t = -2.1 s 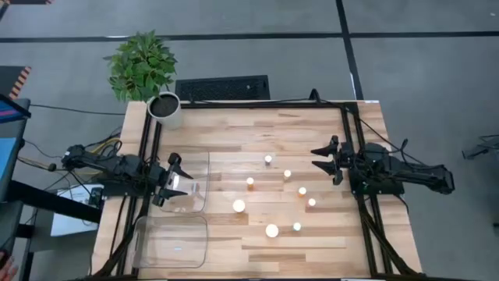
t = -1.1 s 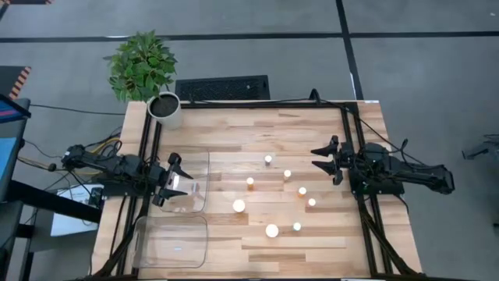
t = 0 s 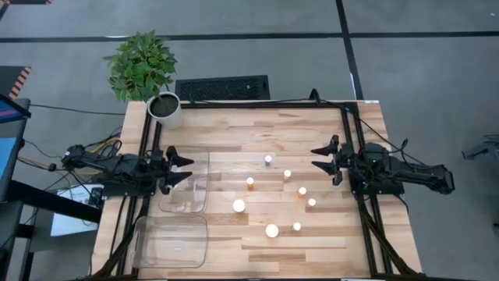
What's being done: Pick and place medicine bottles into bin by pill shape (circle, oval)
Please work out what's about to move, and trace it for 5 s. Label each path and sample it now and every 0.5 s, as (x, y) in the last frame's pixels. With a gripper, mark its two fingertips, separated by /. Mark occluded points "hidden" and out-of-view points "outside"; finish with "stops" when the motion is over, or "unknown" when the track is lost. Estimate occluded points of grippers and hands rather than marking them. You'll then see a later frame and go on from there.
large orange pill bottle with white cap: (239, 208) (239, 208) (239, 208) (239, 208) hidden (239, 208) (239, 208) (239, 208) (239, 208) (226, 213) (203, 223)
robot's left gripper: (194, 162)/(193, 173) (191, 156)/(188, 167) (193, 145)/(192, 158) (240, 167)/(242, 183) (246, 187)/(246, 205) (244, 195)/(243, 213) (243, 195)/(242, 213) (244, 198)/(242, 214) (241, 201)/(240, 212) (243, 199)/(242, 211) (225, 205)/(225, 219)

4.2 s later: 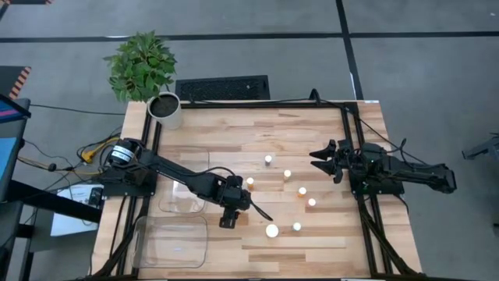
large orange pill bottle with white cap: (239, 208) (217, 217) (194, 227) (172, 236) (163, 238) (163, 235) stops
robot's left gripper: (241, 201)/(240, 212) (242, 201)/(241, 213) (200, 208)/(203, 222) (167, 228)/(172, 240) (159, 232)/(165, 242) (160, 227)/(166, 237) (160, 224)/(166, 234) (160, 224)/(166, 234) (158, 225)/(166, 238) (185, 218)/(192, 234) (229, 168)/(236, 185)

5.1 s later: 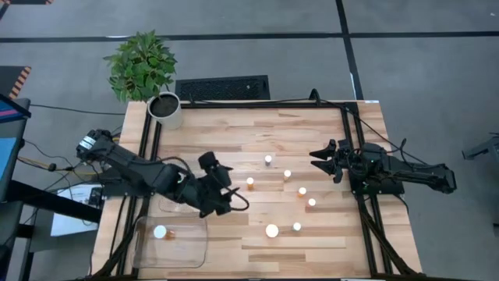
robot's left gripper: (233, 170)/(239, 187) (242, 164)/(247, 182) (254, 154)/(258, 170) (249, 164)/(251, 179) (250, 168)/(250, 183) (253, 168)/(252, 183) (253, 172)/(250, 186) (252, 175)/(250, 185) (252, 175)/(250, 185) (251, 178)/(250, 184) (254, 177)/(253, 183)

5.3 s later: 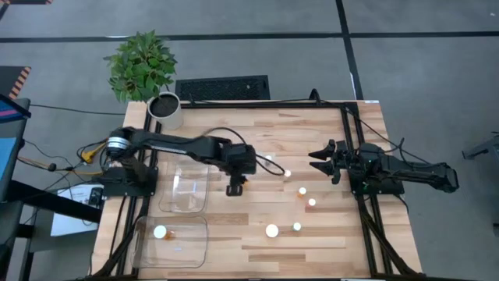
robot's left gripper: (247, 173)/(246, 179) (201, 150)/(203, 156) (180, 154)/(184, 158) (181, 167)/(186, 170) (183, 165)/(188, 168) (183, 165)/(188, 168) (185, 166)/(189, 169) (183, 164)/(191, 170) (184, 159)/(194, 167) (191, 154)/(201, 163) (234, 162)/(238, 176)

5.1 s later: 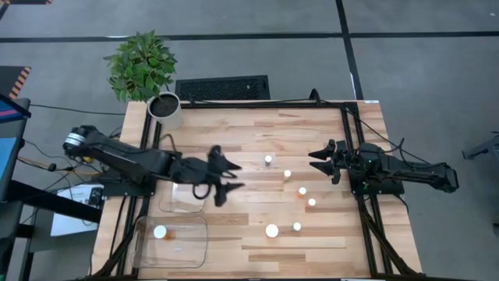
large orange pill bottle with white cap: (272, 231) (272, 231) (272, 231) (272, 231) (272, 231) (272, 231) (272, 231) (273, 231) (274, 232) (258, 245) (205, 272)
robot's left gripper: (243, 169)/(245, 184) (274, 202)/(273, 218) (283, 217)/(280, 233) (278, 220)/(274, 239) (276, 220)/(272, 239) (275, 222)/(271, 239) (274, 221)/(270, 238) (274, 222)/(271, 235) (283, 221)/(281, 234) (257, 230)/(248, 252) (216, 269)/outside

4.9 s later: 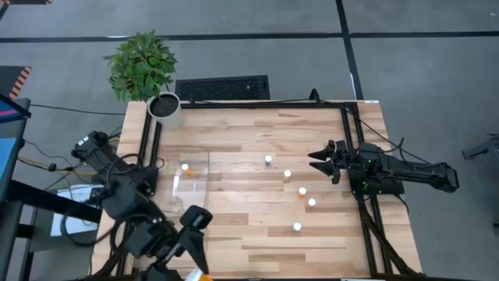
large orange pill bottle with white cap: (200, 279) (226, 238) (210, 231) (193, 224) (183, 221) (184, 226) (185, 231) stops
robot's left gripper: (207, 274)/outside (224, 226)/(223, 244) (199, 212)/(204, 225) (185, 213)/(191, 224) (179, 216)/(186, 225) (184, 223)/(190, 232) (182, 225)/(186, 235) (184, 227)/(187, 238) (185, 224)/(189, 235) stops

